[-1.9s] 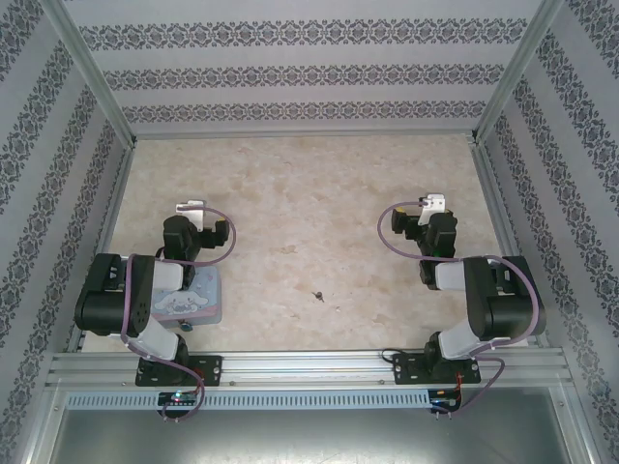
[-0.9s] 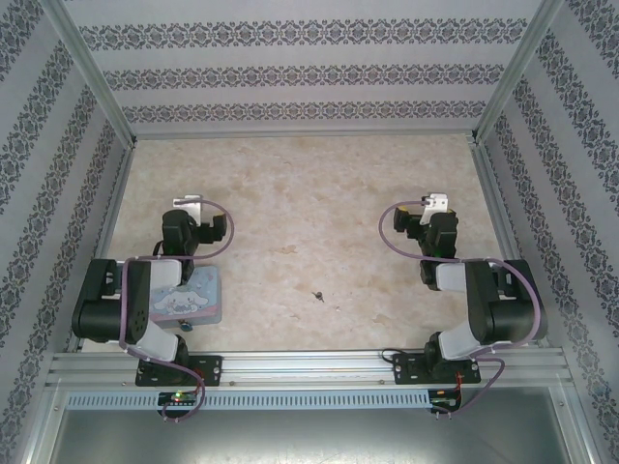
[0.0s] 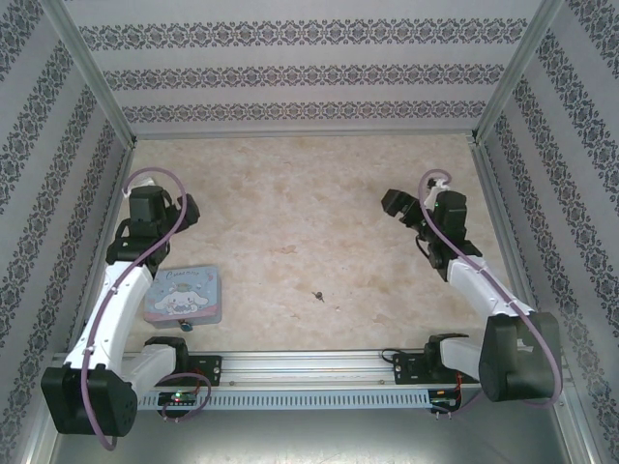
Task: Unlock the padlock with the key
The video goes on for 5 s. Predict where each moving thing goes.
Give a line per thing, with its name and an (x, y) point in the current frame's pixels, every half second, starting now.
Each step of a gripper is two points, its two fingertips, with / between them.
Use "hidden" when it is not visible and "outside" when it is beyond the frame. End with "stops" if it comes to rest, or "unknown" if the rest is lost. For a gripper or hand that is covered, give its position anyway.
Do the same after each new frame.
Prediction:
blue cartoon tin box: (183, 296) (183, 296) (188, 293) (221, 276) (254, 263) (266, 258) (267, 256) (282, 247) (299, 242) (308, 243) (310, 244)
small blue padlock: (186, 326) (186, 326) (189, 323) (219, 304) (251, 289) (262, 284) (263, 283) (281, 274) (299, 269) (308, 270) (310, 271)
robot's left gripper: (151, 219)/(186, 204) (155, 271)/(188, 250) (175, 285)/(203, 263) (212, 266)/(239, 247) (256, 244)/(285, 229) (214, 244)/(244, 230) (230, 252)/(258, 239) (250, 253)/(278, 241) (268, 247)/(297, 237) (278, 249)/(306, 239) (258, 229)/(289, 220)
robot's right gripper: (387, 194)/(409, 205) (329, 240)/(354, 242) (326, 238)/(357, 240) (320, 242)/(350, 245) (320, 252)/(348, 257) (298, 258)/(324, 264) (291, 254)/(304, 259) (305, 236)/(313, 240) (321, 230)/(330, 236) (331, 227)/(345, 237) (334, 254)/(353, 259)

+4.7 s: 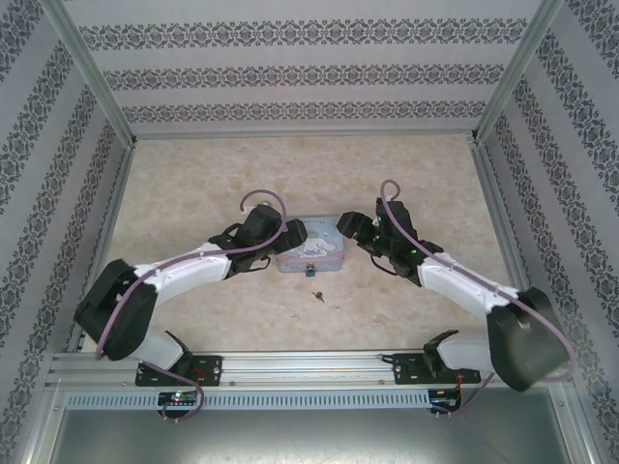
small metal key: (318, 296) hidden hidden hidden hidden hidden (326, 252) (323, 250) (322, 248) stops
robot's left gripper: (272, 243)/(301, 232) (249, 237)/(282, 229) (243, 246)/(276, 239) (241, 251)/(274, 243) (243, 250)/(274, 242) (272, 247)/(296, 237) (304, 237)/(315, 229) (317, 234)/(324, 230) (325, 235)/(329, 232) stops
robot's right gripper: (340, 222)/(356, 233) (325, 280)/(342, 280) (314, 293)/(325, 290) (316, 297)/(326, 293) (320, 290)/(321, 290) (336, 256)/(336, 256) (328, 251)/(329, 251) (325, 247)/(326, 247) (324, 244)/(325, 244) (324, 243)/(324, 244) (334, 239)/(351, 244)

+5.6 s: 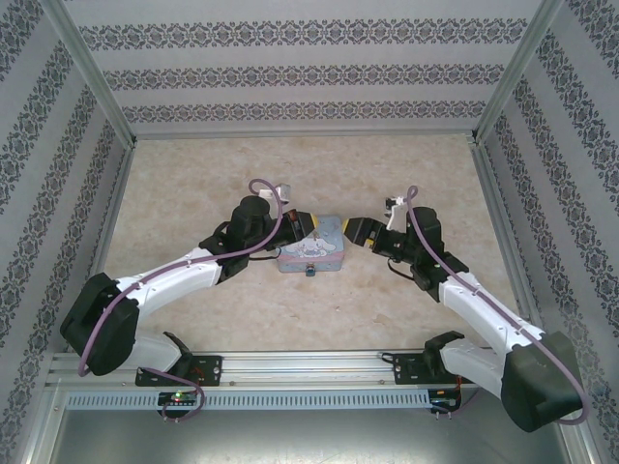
small metal key: (315, 232) (315, 222) (315, 212) (316, 211) (315, 211) (314, 213) (311, 215) (311, 217) (312, 220) (314, 222) (319, 221)
robot's left gripper: (316, 220)/(316, 220) (313, 209)/(313, 208) (312, 201)/(312, 201) (313, 201)/(313, 201) (313, 201)/(313, 201) (312, 201)/(312, 201) (312, 201)/(312, 201) (311, 202)/(311, 202) (309, 208)/(309, 207) (301, 209)/(311, 200) (290, 220)/(308, 209)
robot's right gripper: (343, 225)/(359, 232) (331, 211)/(336, 215) (320, 206)/(323, 209) (316, 205)/(318, 207) (316, 206)/(318, 208) (314, 208)/(316, 210) (312, 210)/(314, 212) (313, 213)/(313, 213) (314, 217)/(314, 217) (315, 217)/(315, 217) (323, 214)/(324, 214)

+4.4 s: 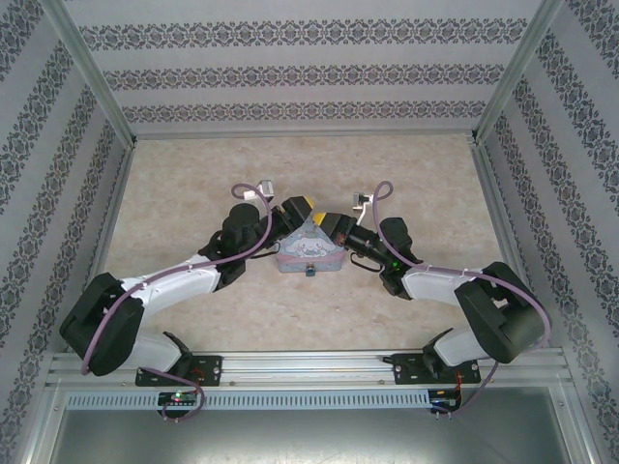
blue cartoon tin box: (310, 244) (310, 244) (310, 244) (310, 243) (311, 240) (315, 236) (316, 235) (318, 233) stops
robot's left gripper: (303, 210)/(312, 202) (293, 216)/(310, 204) (287, 269)/(309, 268) (297, 281)/(314, 282) (300, 272)/(317, 276) (307, 265)/(323, 269) (315, 266)/(330, 270) (321, 261)/(334, 261) (323, 260)/(334, 259) stops
robot's right gripper: (315, 217)/(315, 217) (319, 215)/(320, 215) (332, 217)/(332, 217) (327, 217)/(327, 218) (324, 221)/(325, 221) stops

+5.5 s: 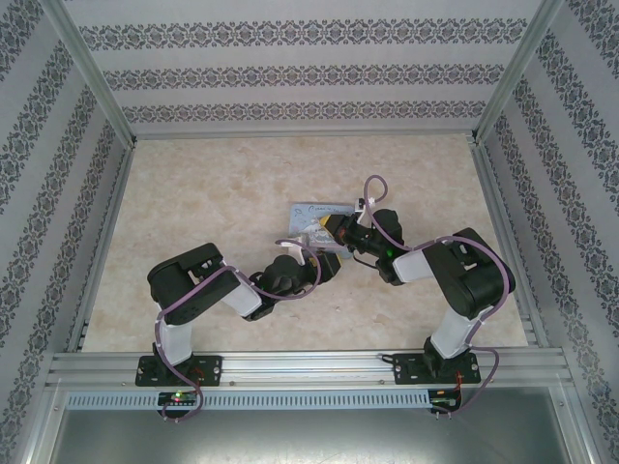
blue cartoon tin box: (321, 230) (321, 230) (321, 230) (321, 230) (320, 229) (317, 230) (312, 232) (307, 233) stops
small metal key: (317, 222) (316, 222) (316, 221) (316, 221) (316, 220) (321, 218) (322, 245) (322, 271) (321, 279) (318, 276) (314, 269)
robot's left gripper: (325, 260)/(339, 257) (322, 260)/(334, 256) (321, 260)/(331, 257) (323, 258)/(329, 256) (325, 257)/(327, 256) (321, 257)/(322, 256) (303, 255)/(304, 254) stops
robot's right gripper: (322, 221)/(322, 221) (321, 220)/(322, 220) (321, 220)/(321, 220) (321, 219)/(321, 220) (321, 219)/(321, 219) (324, 215)/(324, 216) (333, 256)/(333, 257) (325, 281)/(325, 281) (322, 275)/(322, 275) (320, 273)/(321, 274) (316, 269)/(317, 269)

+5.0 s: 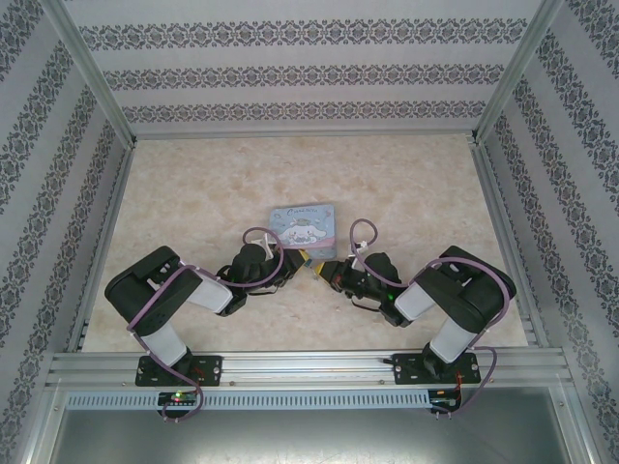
blue cartoon tin box: (303, 232) (302, 233) (301, 231) (300, 225) (299, 222) (298, 220) (298, 218) (296, 217) (291, 212) (285, 210) (284, 210)
small blue padlock: (308, 260) (307, 262) (306, 260) (306, 253) (306, 249) (306, 246) (305, 244) (304, 243) (301, 239) stops
small metal key: (314, 269) (312, 267) (311, 264) (310, 257) (311, 252) (311, 247) (311, 244) (309, 243) (305, 239) stops
robot's left gripper: (306, 258)/(307, 257) (305, 259)/(306, 258) (305, 258)/(305, 256) (304, 251)/(305, 249) (302, 245)/(303, 244) (303, 242)/(303, 240) (305, 242)/(305, 240) (304, 241)/(304, 240) (300, 238)/(300, 237) stops
robot's right gripper: (316, 269)/(317, 269) (315, 267)/(315, 267) (314, 264)/(314, 264) (315, 255)/(315, 255) (312, 249)/(312, 250) (314, 244)/(314, 244) (315, 240)/(315, 240) (311, 241)/(311, 241) (307, 237)/(307, 237) (304, 235)/(305, 235) (303, 234)/(304, 237)

